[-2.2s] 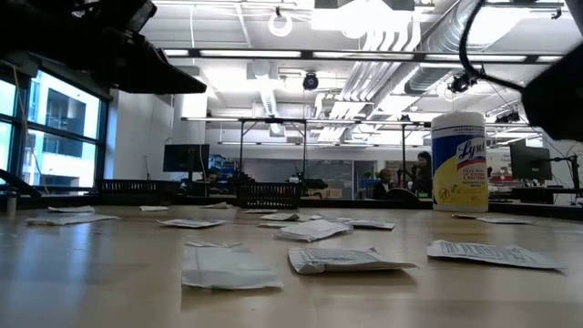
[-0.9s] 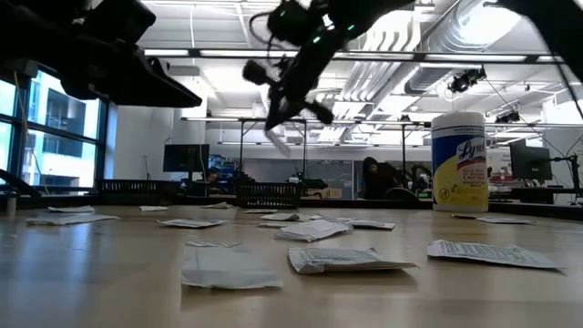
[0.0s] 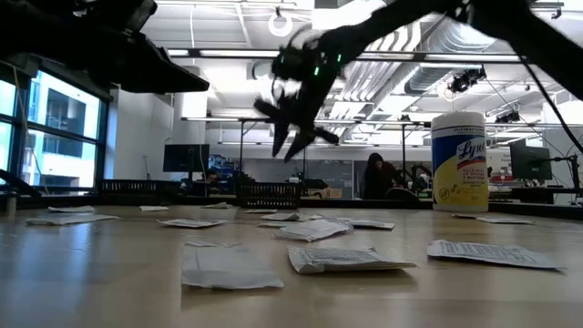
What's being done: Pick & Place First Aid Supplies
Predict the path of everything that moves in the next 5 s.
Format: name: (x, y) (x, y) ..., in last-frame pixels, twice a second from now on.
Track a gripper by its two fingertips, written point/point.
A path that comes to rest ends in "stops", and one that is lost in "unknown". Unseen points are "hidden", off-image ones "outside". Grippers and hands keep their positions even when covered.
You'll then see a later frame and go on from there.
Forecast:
white first aid packet: (312, 231) (312, 231) (312, 231) (312, 231) (312, 231) (313, 231) (314, 231) (305, 209) (288, 172) (272, 136) (276, 148)
robot's left gripper: (209, 86)/(207, 87) (210, 81)/(210, 81) (211, 74)/(209, 68) (210, 71)/(206, 64) (210, 71)/(206, 64) (209, 77)/(205, 70) (208, 77)/(203, 70) (206, 76)/(200, 69) (206, 76)/(200, 69) (191, 78)/(183, 73) (160, 82)/(146, 74)
robot's right gripper: (272, 154)/(282, 158) (324, 110)/(331, 110) (336, 38)/(340, 43) (320, 49)/(328, 62) (272, 114)/(284, 121) (277, 201)/(290, 192) (288, 244)/(303, 233) (293, 247)/(300, 241) (296, 217)/(296, 217) (264, 116)/(264, 116) (267, 123)/(267, 123)

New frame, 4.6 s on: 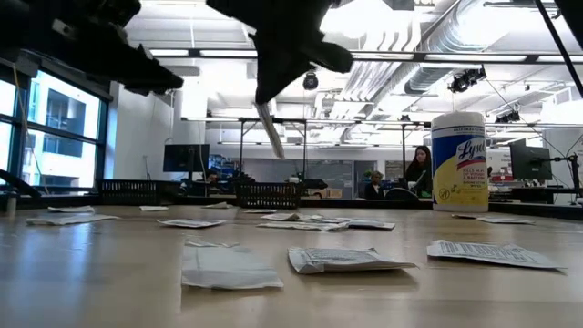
white first aid packet: (269, 128) (278, 152) (286, 171) hidden hidden hidden hidden hidden hidden hidden hidden
robot's left gripper: (181, 83)/(172, 77) (157, 83)/(142, 76) (161, 89)/(148, 82) (170, 91)/(161, 86) (172, 87)/(163, 81) (176, 90)/(170, 85) (178, 91)/(173, 88) stops
robot's right gripper: (262, 105)/(262, 105) (276, 134)/(276, 134) (278, 167)/(279, 167) (267, 146)/(278, 148) (269, 168)/(277, 171) (271, 180)/(278, 184) (264, 179)/(272, 183) (259, 167)/(267, 172) (266, 177)/(274, 182) (262, 180)/(270, 185) (257, 165)/(264, 169)

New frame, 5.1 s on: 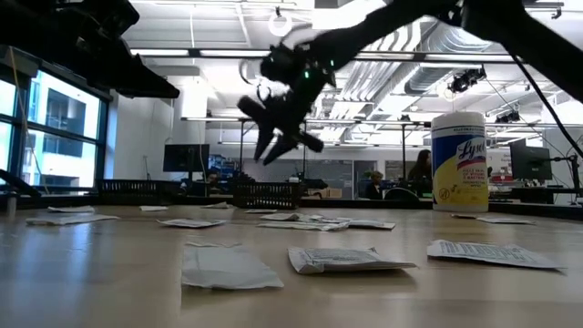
thin white bandage packet: (302, 226) (302, 226) (302, 226) (302, 226) (302, 226) (304, 225) (311, 225) (265, 130) (263, 145) hidden hidden
robot's left gripper: (179, 93)/(174, 90) (178, 93)/(173, 89) (179, 91)/(174, 87) (179, 91)/(174, 87) (179, 91)/(174, 87) (178, 91)/(173, 87) (178, 91)/(173, 87) (171, 106)/(166, 103) (170, 112)/(165, 110) stops
robot's right gripper: (254, 159)/(262, 162) (273, 134)/(284, 135) (291, 145)/(299, 144) (327, 186)/(320, 181) (344, 229)/(334, 224) (340, 231)/(334, 229) (345, 225)/(344, 225) (283, 134)/(283, 134) (278, 159)/(278, 159) (289, 185)/(289, 185) (308, 191)/(310, 189)

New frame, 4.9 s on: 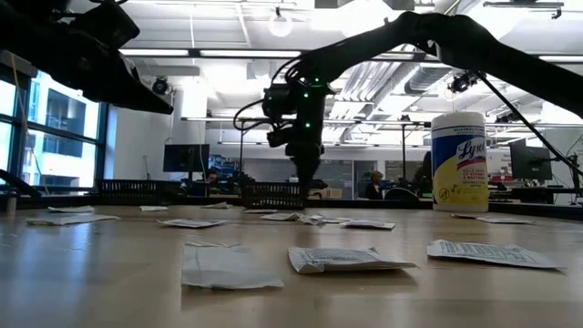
dark plastic basket: (274, 195) (287, 195) (297, 196) stops
robot's right gripper: (305, 190)/(306, 189) (324, 189)/(327, 187) (303, 140)/(307, 139) (270, 102)/(276, 104) outside/(192, 21) (255, 149)/(270, 153) (281, 180)/(292, 178) (316, 207)/(319, 202) (313, 221)/(315, 217) (310, 222)/(312, 221) (303, 220)/(305, 219)

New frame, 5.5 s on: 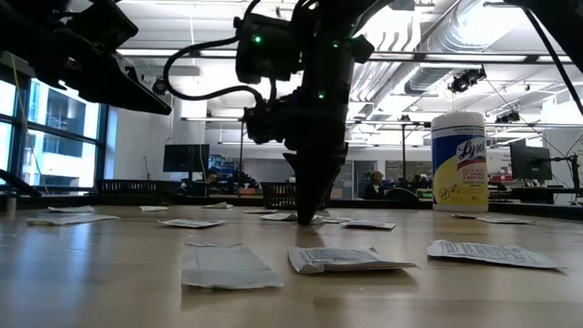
white bandage packet: (312, 218) (305, 201) (276, 149) (291, 153) hidden hidden hidden hidden hidden hidden hidden
robot's left gripper: (170, 110)/(165, 109) (170, 110)/(164, 109) (167, 116)/(161, 116) (166, 118)/(160, 117) (166, 118)/(160, 117) (164, 117)/(157, 116) (163, 119)/(155, 118) (161, 120)/(153, 119) (101, 97)/(90, 86) (42, 158)/(21, 157) (60, 204)/(25, 212)
robot's right gripper: (320, 253)/(320, 252) (281, 188)/(281, 188) (264, 134)/(264, 134) (281, 147)/(281, 147) (293, 184)/(296, 185) (265, 143)/(275, 146) (277, 133)/(288, 133) (438, 160)/(451, 155) (394, 140)/(404, 142) (351, 131)/(360, 132) (325, 110)/(336, 115)

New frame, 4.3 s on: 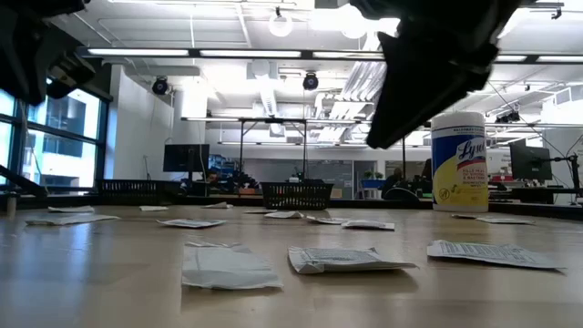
long white bandage packet: (72, 219) (73, 219) (73, 219) (80, 214) (188, 157) (279, 143) (295, 169) hidden hidden hidden hidden
robot's left gripper: (37, 103)/(24, 98) (57, 195)/(20, 202) (67, 221)/(45, 226) (63, 222)/(62, 223) (192, 123)/(192, 123) (298, 121)/(298, 121) (287, 171)/(287, 171) (287, 173)/(298, 170) (267, 123)/(277, 119) (141, 107)/(125, 94) outside
robot's right gripper: (371, 144)/(379, 144) (331, 114)/(341, 119) (323, 109)/(333, 114) (319, 106)/(330, 112) (333, 94)/(342, 102) (341, 67)/(349, 77) (359, 55)/(364, 67) (355, 49)/(360, 62) (361, 50)/(365, 64) (354, 47)/(359, 61) (343, 43)/(349, 58)

